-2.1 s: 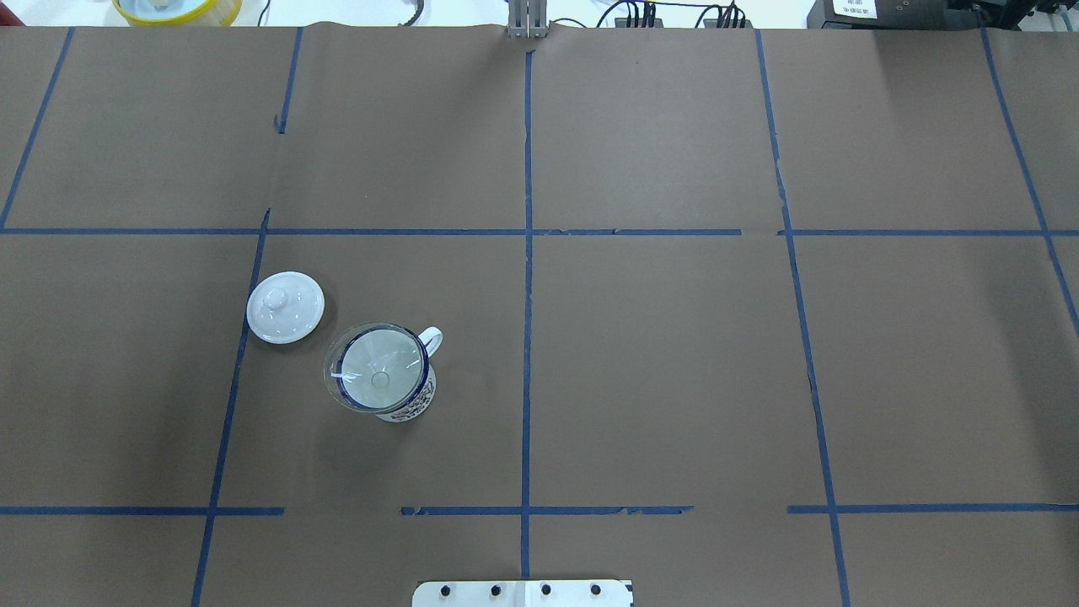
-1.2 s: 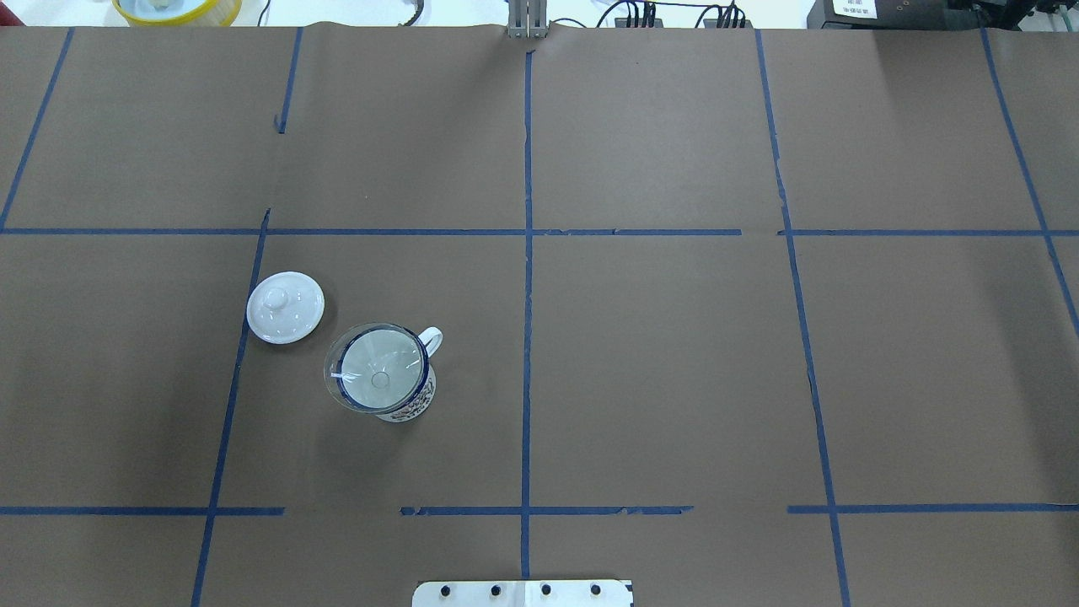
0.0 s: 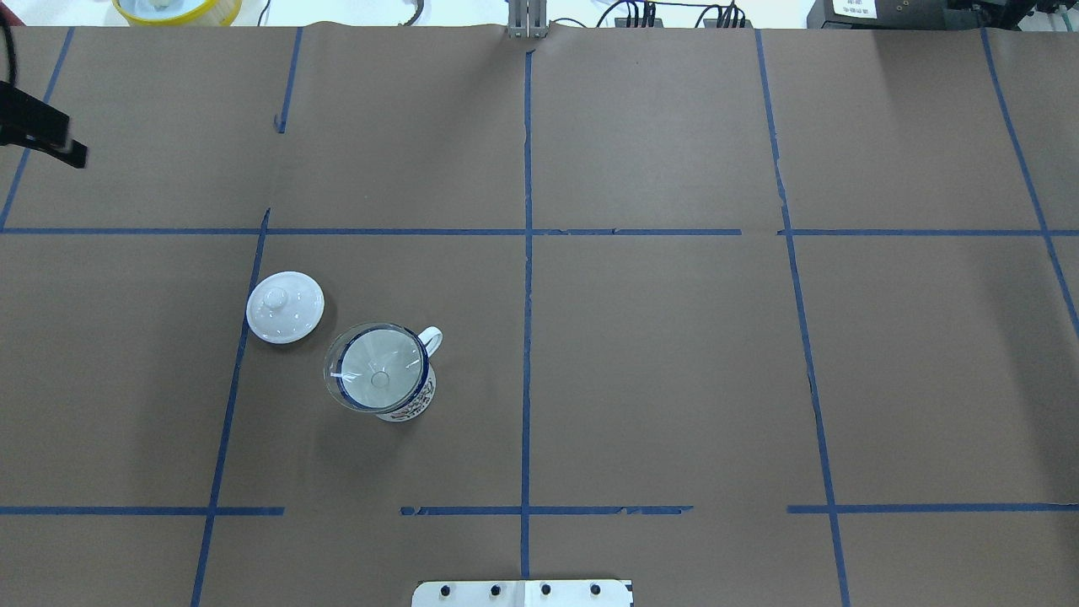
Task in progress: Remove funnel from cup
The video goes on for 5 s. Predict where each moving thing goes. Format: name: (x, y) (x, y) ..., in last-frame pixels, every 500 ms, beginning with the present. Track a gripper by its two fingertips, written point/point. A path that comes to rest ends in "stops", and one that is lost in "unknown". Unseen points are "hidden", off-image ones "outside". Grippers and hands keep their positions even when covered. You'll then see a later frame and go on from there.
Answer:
clear glass funnel: (376, 368) (376, 368) (376, 368) (376, 367) (371, 360) (341, 321) (292, 258) (259, 188) (289, 94) (314, 87) (333, 117)
robot's left gripper: (76, 190)/(160, 189) (236, 275)/(318, 276) (314, 320)/(392, 328) (376, 346)/(447, 351) (390, 349)/(437, 352) (410, 350)/(414, 351) (351, 281)/(355, 281) (305, 123)/(309, 121) (327, 48)/(330, 45) (343, 47)/(345, 44) (350, 78)/(352, 75)

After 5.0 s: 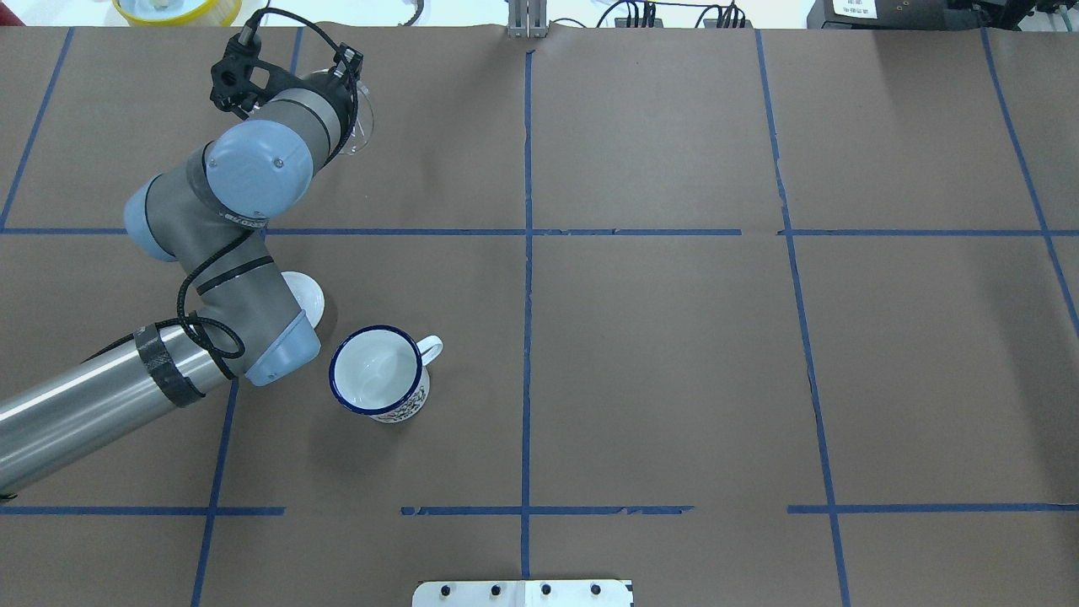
clear glass funnel: (334, 118) (328, 137) (335, 155) (346, 164) stops
robot's left gripper: (349, 79)/(350, 76) (333, 102)/(335, 100) (346, 131)/(349, 125) (341, 147)/(370, 111) (307, 167)/(364, 133) (265, 224)/(331, 211) (244, 264)/(309, 258) (247, 303)/(310, 299) (264, 306)/(304, 303) stops

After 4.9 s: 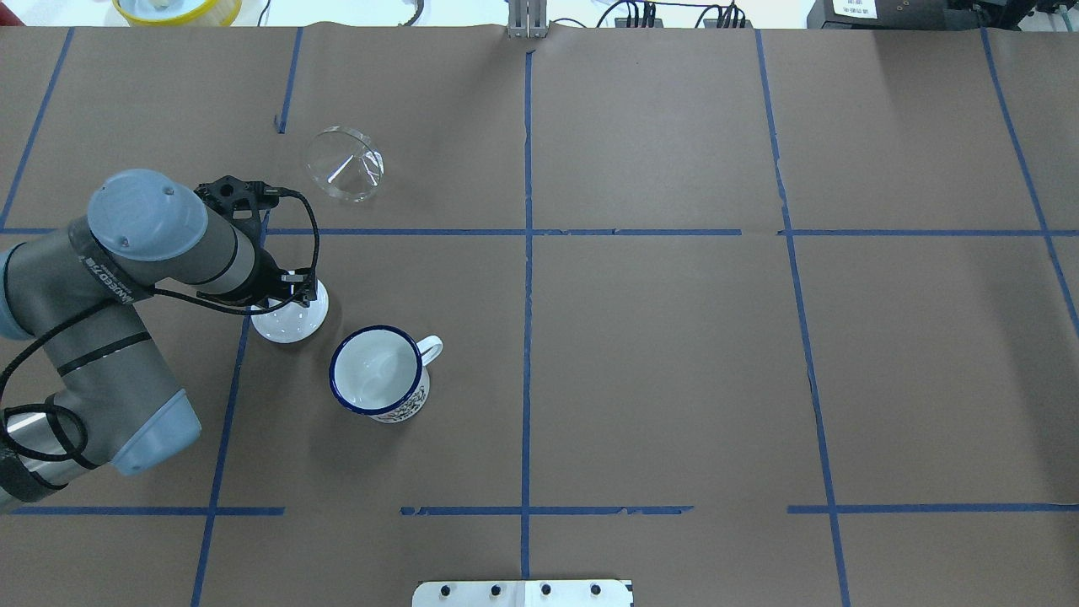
white round lid: (290, 307) (290, 307) (290, 307) (290, 307) (289, 307) (289, 307) (272, 277) (261, 245) (300, 265) (350, 325) (366, 335)
robot's left gripper: (266, 301)/(304, 299) (261, 294)/(298, 292) (262, 292)/(296, 290) (263, 293)/(297, 291) (263, 293)/(295, 291) (269, 293)/(292, 291) (253, 281)/(279, 278) (225, 219)/(256, 214) (273, 248)/(304, 239) (326, 312)/(355, 302) (352, 325)/(380, 315)

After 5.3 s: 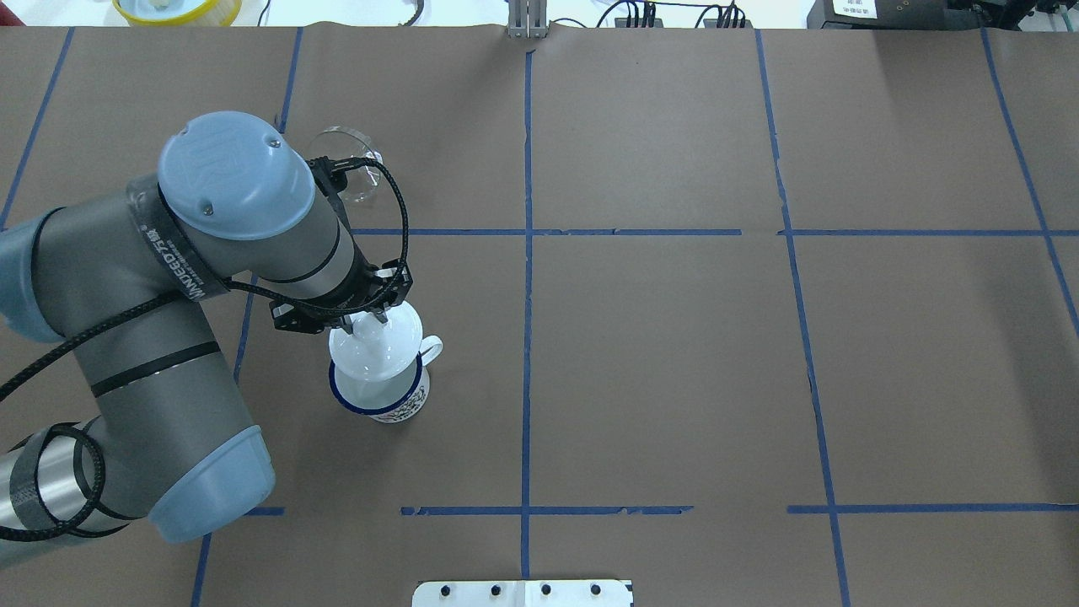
white round lid: (376, 341) (372, 342) (372, 348) (373, 354) (373, 362) stops
robot's left gripper: (352, 324)/(380, 315) (349, 326)/(377, 317) (348, 329)/(375, 320) (350, 337)/(377, 329) (351, 348)/(378, 340) (351, 349)/(378, 341) (351, 351)/(378, 342) (339, 354)/(389, 338) (326, 353)/(399, 330) (293, 290)/(371, 271) (194, 171)/(276, 174)

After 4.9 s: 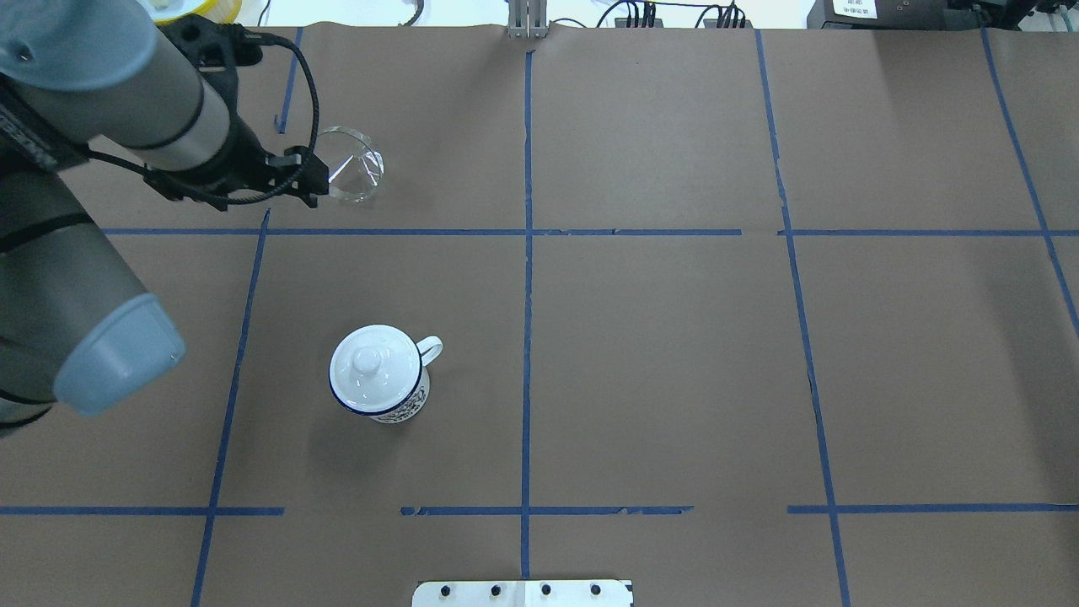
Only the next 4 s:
robot's left gripper: (226, 202)/(308, 199) (93, 112)/(173, 120) outside outside outside outside outside stops

